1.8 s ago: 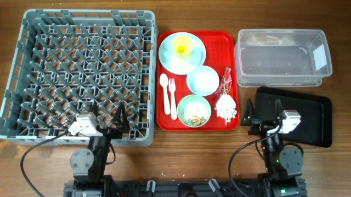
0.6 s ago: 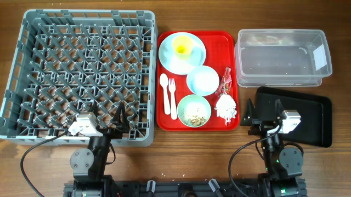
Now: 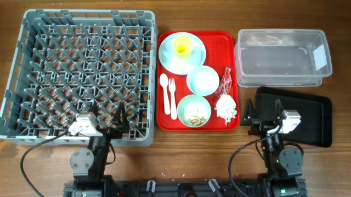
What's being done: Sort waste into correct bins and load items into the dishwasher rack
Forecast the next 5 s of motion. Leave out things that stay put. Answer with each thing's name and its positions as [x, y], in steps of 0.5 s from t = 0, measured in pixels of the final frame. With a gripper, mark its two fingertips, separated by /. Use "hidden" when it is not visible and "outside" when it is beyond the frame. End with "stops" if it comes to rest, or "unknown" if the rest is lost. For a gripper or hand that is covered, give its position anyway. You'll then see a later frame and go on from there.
white plastic fork: [173, 99] [173, 99] [173, 99] [173, 99] [173, 99] [175, 98] [173, 98] [174, 95] [177, 94] [178, 94] [179, 91]
green bowl with food scraps: [194, 111] [194, 111] [194, 111] [194, 111] [194, 111] [203, 112] stops
robot's left gripper: [92, 104]/[118, 103] [92, 105]/[118, 103] [94, 103]/[120, 104] [100, 55]/[125, 50] [173, 96]/[176, 96] [182, 107]/[182, 107] [172, 95]/[178, 95] [173, 95]/[176, 95] [172, 73]/[178, 73] [175, 85]/[179, 84] [176, 83]/[176, 83]

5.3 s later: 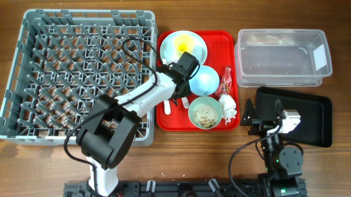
white plastic fork: [179, 90] hidden hidden hidden hidden [146, 85] hidden [146, 85] stops
robot's left gripper: [174, 90]/[178, 90] [175, 100]/[182, 100] [177, 103]/[177, 103] [169, 91]/[169, 91] [140, 85]/[140, 85] [134, 88]/[143, 89] [162, 87]/[175, 87] [166, 97]/[175, 97] [167, 97]/[175, 97] [162, 93]/[169, 93] [176, 98]/[180, 98]

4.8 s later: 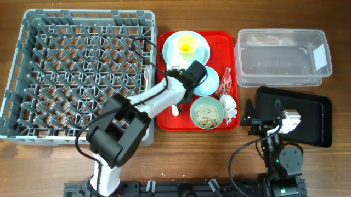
white plastic spoon: [170, 96] [173, 97] hidden [143, 90] [144, 88] hidden hidden hidden hidden hidden [145, 87]
light blue bowl: [203, 80] [203, 80] [203, 80] [203, 80] [203, 81] [195, 83] [182, 76] [172, 62] [161, 49] [148, 46] [135, 45]
robot's left gripper: [172, 96]/[175, 95] [177, 96]/[178, 96] [149, 76]/[150, 76] [134, 83]/[142, 83] [178, 70]/[186, 70] [169, 83]/[175, 83] [200, 73]/[203, 73] [203, 83]/[207, 84] [195, 63]/[195, 63] [133, 11]/[133, 11] [126, 33]/[122, 17]

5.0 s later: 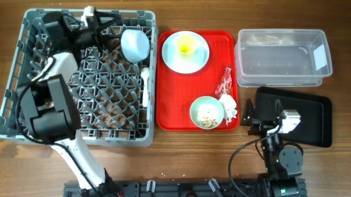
yellow cup: [186, 47] [186, 47] [186, 47] hidden [181, 40] [154, 64] [131, 81] [119, 86] [120, 87] stops
robot's left gripper: [126, 33]/[122, 17] [104, 24]/[100, 7] [190, 28]/[212, 34] [192, 47]/[199, 49] [166, 50]/[167, 50] [137, 74]/[137, 74] [119, 85]/[124, 72] [75, 79]/[98, 69] [122, 82]/[122, 82] [113, 78]/[113, 78] [115, 78]/[115, 78]

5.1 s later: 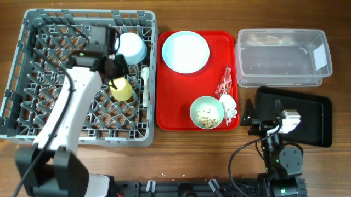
light blue plate: [185, 52] [185, 52] [185, 52] [189, 53] [190, 54] [160, 29] [144, 37] [144, 46] [146, 48] [140, 48] [134, 48]
robot's left gripper: [115, 70]/[115, 70] [189, 42]/[202, 44] [197, 51]/[206, 52] [206, 55]/[215, 58] [210, 62]/[217, 65] [190, 11]/[190, 11] [138, 16]/[138, 16] [129, 20]/[133, 10] [140, 20]/[145, 12] [138, 40]/[157, 38] [114, 30]/[144, 22]

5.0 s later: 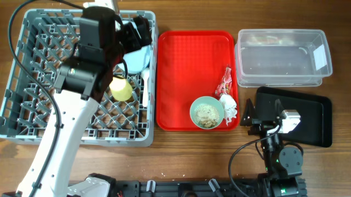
green bowl with food scraps: [207, 112] [207, 112] [207, 112] [207, 112] [207, 112] [202, 110] [195, 108] [189, 106] stops
crumpled white napkin: [228, 108] [228, 108] [228, 108] [228, 108] [228, 108] hidden hidden hidden hidden [264, 60] [264, 60]
robot's left gripper: [114, 30]/[144, 22] [118, 35]/[149, 28] stops
robot's right gripper: [248, 100]/[275, 100] [248, 100]/[275, 100] [257, 107]/[289, 105] [244, 117]/[250, 118] [234, 124]/[234, 124] [207, 116]/[208, 116] [215, 103]/[227, 103] [243, 65]/[243, 66] [248, 44]/[275, 51] [207, 85]/[228, 89] [214, 86]/[214, 86]

